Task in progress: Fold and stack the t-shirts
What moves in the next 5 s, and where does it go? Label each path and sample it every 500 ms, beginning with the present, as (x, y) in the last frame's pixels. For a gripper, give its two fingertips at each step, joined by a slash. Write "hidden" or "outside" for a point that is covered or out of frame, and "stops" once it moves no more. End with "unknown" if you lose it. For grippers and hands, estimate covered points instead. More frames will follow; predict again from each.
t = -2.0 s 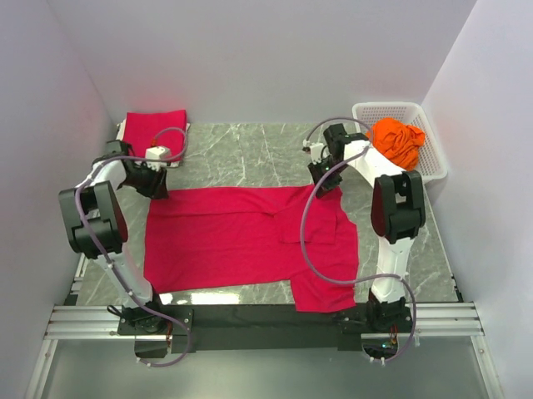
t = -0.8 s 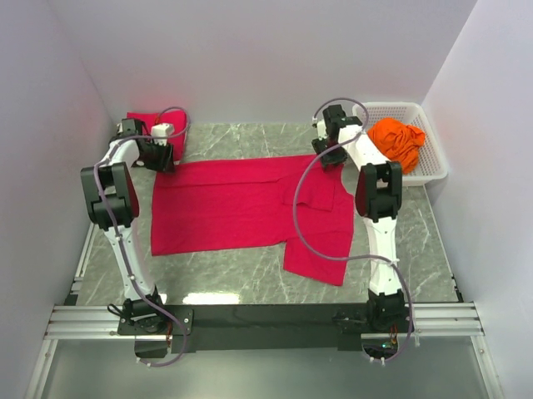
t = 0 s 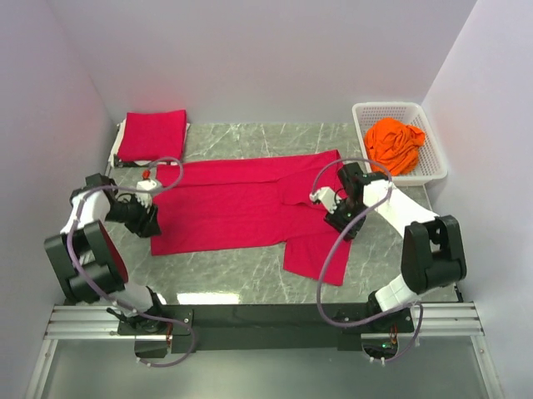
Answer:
robot's left gripper: (153, 225)/(161, 232) (152, 233)/(160, 243) (150, 237)/(157, 248) (153, 245)/(158, 258) (153, 245)/(155, 249) (152, 250)/(152, 250) (150, 243)/(150, 243) (151, 246)/(151, 246) (150, 246)/(150, 246) (149, 247)/(149, 247) (144, 234)/(144, 234)
robot's right gripper: (346, 241)/(350, 233) (343, 237)/(348, 226) (342, 250)/(346, 240) (342, 247)/(346, 236) (346, 244)/(347, 242) (348, 242)/(348, 242) (349, 242)/(352, 235) (345, 245)/(347, 238) (343, 264)/(347, 252) (344, 261)/(344, 261) (347, 242)/(347, 242)

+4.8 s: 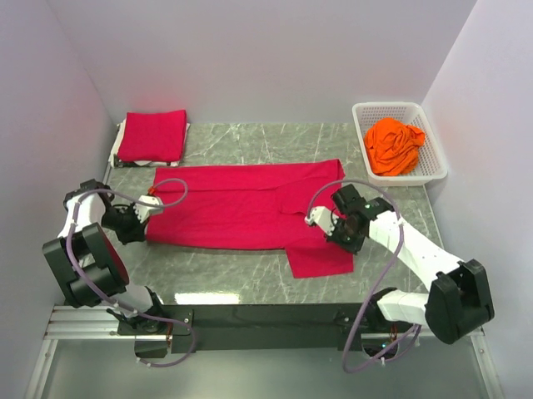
red t-shirt: (252, 212) (251, 203) (250, 196) (249, 194) (249, 194) (248, 193) (248, 193) (248, 193) (250, 195) (257, 197) (261, 196)
robot's left gripper: (145, 239)/(145, 239) (143, 219)/(143, 219) (150, 207)/(150, 207) (153, 197)/(153, 197) (153, 198)/(153, 198) (150, 194)/(155, 199) (149, 213)/(157, 217) (151, 217)/(155, 218) (151, 217)/(151, 217) (145, 215)/(153, 219) (173, 185)/(176, 188)
robot's right gripper: (348, 251)/(348, 251) (346, 219)/(346, 219) (343, 200)/(343, 200) (340, 189)/(340, 189) (337, 177)/(337, 177) (334, 183)/(341, 174) (343, 209)/(351, 205) (341, 215)/(346, 214) (349, 217)/(349, 217) (362, 200)/(362, 200) (349, 185)/(354, 183)

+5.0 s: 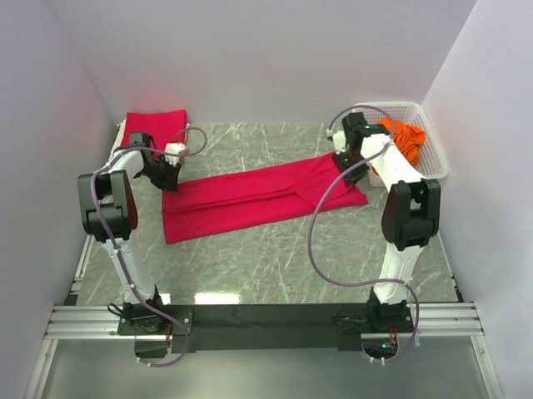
red t-shirt: (261, 196) (248, 205) (237, 213) (237, 213) (237, 213) (240, 210) (241, 209) (241, 209) (241, 209) (238, 212) (240, 214)
robot's left gripper: (174, 187)/(177, 190) (163, 208)/(164, 209) (168, 240)/(170, 243) (193, 204)/(197, 210) (216, 211)/(219, 216) (209, 223)/(213, 228) (208, 222)/(211, 227) (203, 221)/(207, 225) (201, 218)/(205, 222) (196, 210)/(200, 214) (192, 217)/(194, 220)
robot's right gripper: (347, 187)/(351, 185) (328, 198)/(331, 197) (312, 164)/(314, 162) (299, 152)/(303, 149) (285, 185)/(292, 182) (277, 188)/(285, 182) (283, 182)/(289, 177) (281, 177)/(281, 177) (277, 176)/(277, 176) (280, 181)/(286, 176) (299, 178)/(300, 177)

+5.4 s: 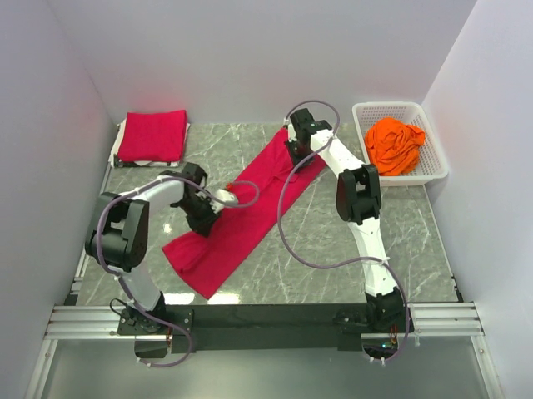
red t-shirt: (243, 214) (248, 220) (248, 220) (245, 221) (243, 222) (247, 222) (252, 222) (258, 223) (254, 218) (248, 210) (244, 206)
robot's left gripper: (207, 234)/(208, 237) (220, 230)/(222, 234) (221, 213)/(223, 220) (226, 220)/(228, 227) (253, 235)/(253, 241) (270, 237)/(271, 243) (281, 228)/(283, 235) (247, 170)/(252, 173) (250, 171)/(254, 171) (229, 153)/(232, 152) (199, 142)/(215, 142)
robot's right gripper: (295, 171)/(296, 171) (299, 166)/(301, 166) (291, 177)/(292, 177) (273, 171)/(277, 171) (292, 155)/(298, 155) (298, 167)/(302, 167) (302, 169)/(306, 170) (282, 164)/(286, 165) (288, 159)/(293, 160) (289, 157)/(294, 157) (291, 188)/(298, 185)

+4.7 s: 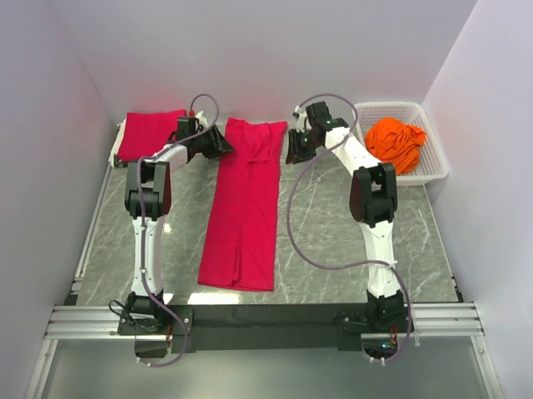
red t-shirt: (244, 206) (244, 206) (244, 206) (250, 206) (250, 206) (250, 206) (250, 206) (250, 206) (250, 205) (251, 194) (252, 183)
robot's left gripper: (227, 152)/(233, 149) (161, 129)/(176, 136) (156, 187)/(169, 196) (181, 228)/(186, 244) (216, 266)/(210, 285) (217, 272)/(211, 291) (217, 278)/(213, 288) (219, 278)/(215, 287) (217, 280)/(217, 280) (216, 262)/(216, 262) (218, 221)/(218, 221)
robot's right gripper: (286, 164)/(292, 163) (269, 203)/(275, 197) (266, 243)/(270, 236) (284, 251)/(287, 242) (290, 291)/(285, 266) (279, 292)/(275, 280) (271, 284)/(271, 284) (272, 282)/(272, 282) (276, 283)/(276, 283) (278, 266)/(278, 266) (277, 222)/(277, 222)

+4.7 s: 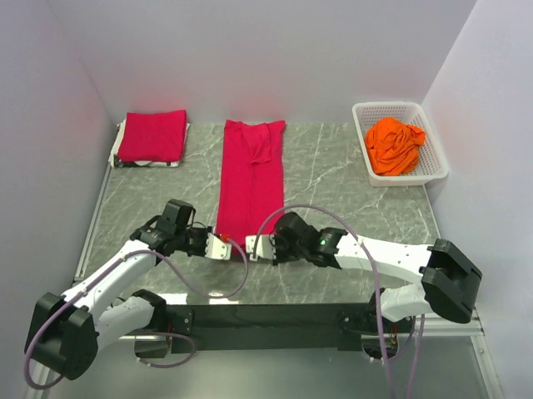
red t-shirt: (252, 188) (252, 179) (251, 173) (251, 173) (251, 173) (254, 188) (257, 198) stops
robot's left gripper: (218, 244)/(218, 244) (219, 202)/(219, 202) (220, 176)/(220, 178) (208, 161)/(211, 170) (216, 185)/(221, 188) (223, 207)/(225, 207) (215, 210)/(220, 211) (217, 201)/(223, 202) (223, 197)/(228, 198) (229, 201)/(230, 201) (237, 192)/(237, 192)
robot's right gripper: (278, 248)/(278, 248) (275, 203)/(275, 203) (273, 182)/(272, 178) (276, 183)/(278, 174) (278, 191)/(283, 188) (278, 213)/(279, 213) (289, 231)/(292, 229) (284, 205)/(290, 202) (285, 205)/(292, 203) (287, 204)/(294, 203) (290, 208)/(296, 206)

